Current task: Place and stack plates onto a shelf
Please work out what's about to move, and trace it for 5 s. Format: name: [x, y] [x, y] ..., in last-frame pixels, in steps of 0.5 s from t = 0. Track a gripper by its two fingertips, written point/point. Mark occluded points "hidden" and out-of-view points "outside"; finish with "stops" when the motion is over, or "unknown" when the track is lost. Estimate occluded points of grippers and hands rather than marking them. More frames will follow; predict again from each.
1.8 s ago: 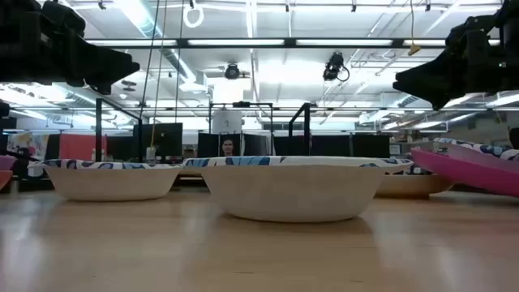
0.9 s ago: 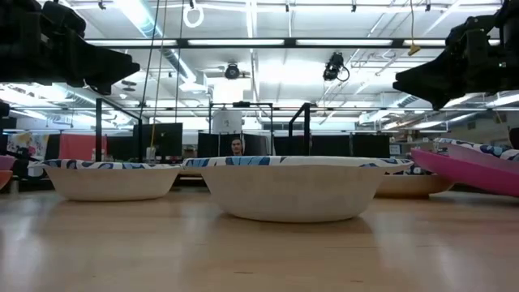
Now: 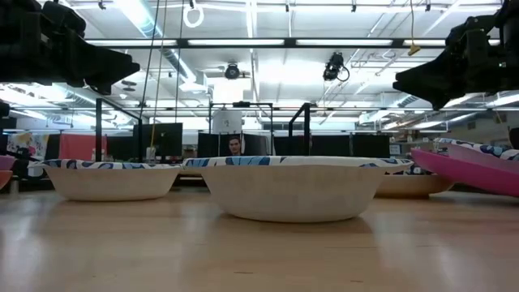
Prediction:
blue-patterned paper bowl: [489, 161] [489, 161] [489, 161] [489, 161] [489, 161] [489, 161] [490, 161] [492, 162] [496, 162] [500, 163] [500, 158]
robot's right gripper: [394, 80]/[392, 88] [394, 73]/[392, 82] [395, 56]/[392, 67] [401, 68]/[396, 76] [408, 95]/[399, 102] [410, 118]/[399, 125] [432, 117]/[417, 122] [454, 145]/[435, 147] [469, 147]/[448, 151] [468, 155]/[456, 157] [469, 153]/[469, 153]

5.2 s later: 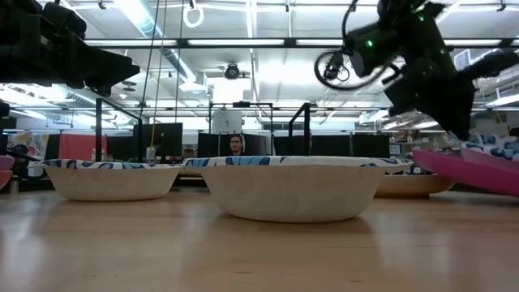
blue-patterned paper bowl: [499, 155] [410, 92] [308, 49] [251, 67] [245, 110] [253, 129] [253, 139] [255, 140] [253, 139] [253, 139] [253, 144]
robot's right gripper: [462, 139]/[462, 139] [386, 74]/[386, 74] [299, 22]/[299, 22] [260, 53]/[260, 53] [261, 97]/[262, 98] [269, 110]/[269, 110] [271, 122]/[271, 122] stops

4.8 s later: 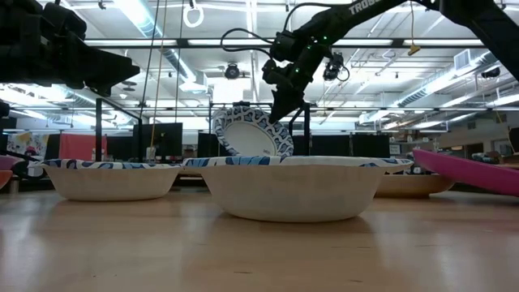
blue-patterned paper bowl: [253, 139] [254, 151] [254, 154] stops
robot's left gripper: [139, 71]/[131, 64] [139, 71]/[131, 64] [139, 71]/[131, 64] [139, 71]/[131, 64] [136, 50]/[126, 41] [127, 20]/[111, 5] [55, 56]/[31, 33] outside outside outside outside
robot's right gripper: [270, 121]/[271, 122] [269, 121]/[272, 123] [265, 119]/[268, 120] [265, 118]/[268, 120] [253, 108]/[254, 110] [272, 76]/[271, 80] [315, 40]/[312, 46] [343, 45]/[339, 51] [341, 47]/[337, 54] stops

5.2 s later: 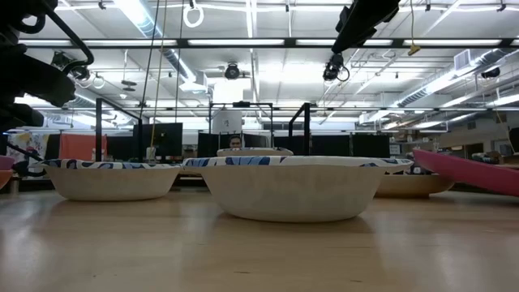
purple plastic plate: [0, 163] [0, 163] [0, 161] [14, 102] [28, 43] [96, 39] [177, 49] [187, 105] [180, 143] [175, 152] [175, 152]
robot's left gripper: outside outside outside outside [9, 90]/[7, 89] [144, 16]/[143, 14] [184, 47]/[184, 47] [172, 101]/[172, 100] [166, 138]/[166, 138] [160, 143]/[160, 143] [160, 143]/[160, 143]

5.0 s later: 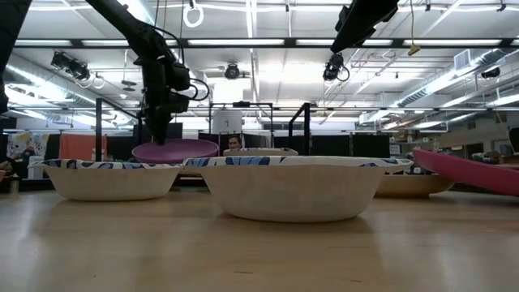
robot's left gripper: [160, 143]/[160, 143] [159, 143]/[161, 143] [159, 143]/[162, 143] [177, 142]/[179, 141] [193, 139]/[194, 139] [193, 152]/[193, 152] [188, 159]/[188, 159] [185, 158]/[185, 158] [183, 140]/[183, 140] [185, 97]/[185, 97] [185, 85]/[185, 85]
robot's right gripper: [338, 45]/[334, 52] [338, 45]/[334, 52] [338, 45]/[334, 52] [338, 45]/[334, 52] [338, 45]/[334, 52] [338, 45]/[334, 52] [338, 45]/[334, 52] [338, 45]/[334, 52] [338, 45]/[334, 52] [351, 57]/[346, 63] [386, 93]/[381, 95]

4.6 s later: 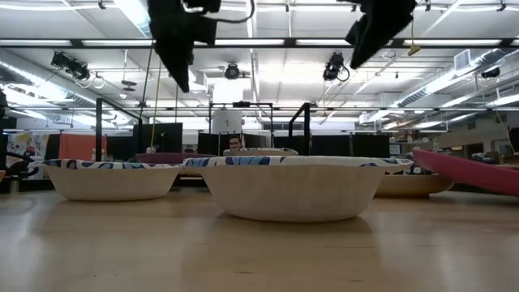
pink plastic plate: [483, 173] [483, 173] [483, 173] [483, 173] [482, 173] [481, 173] [478, 176] [475, 178] [444, 159] [371, 113] [314, 92]
robot's left gripper: [186, 91]/[186, 91] [185, 85]/[185, 85] [185, 85]/[185, 85] [186, 85]/[186, 84] [186, 85]/[186, 85] [186, 85]/[186, 85] [186, 85]/[186, 85] [191, 84]/[191, 84] [199, 81]/[199, 81] [226, 72]/[228, 66] [245, 58]/[250, 50]
robot's right gripper: [360, 65]/[355, 70] [391, 96]/[386, 98] [397, 103]/[393, 104] [429, 142]/[422, 142] [430, 155]/[423, 153] [433, 157]/[426, 155] [436, 164]/[430, 163] [435, 164]/[435, 164] [424, 144]/[424, 144] [375, 103]/[375, 103] [344, 93]/[344, 94]

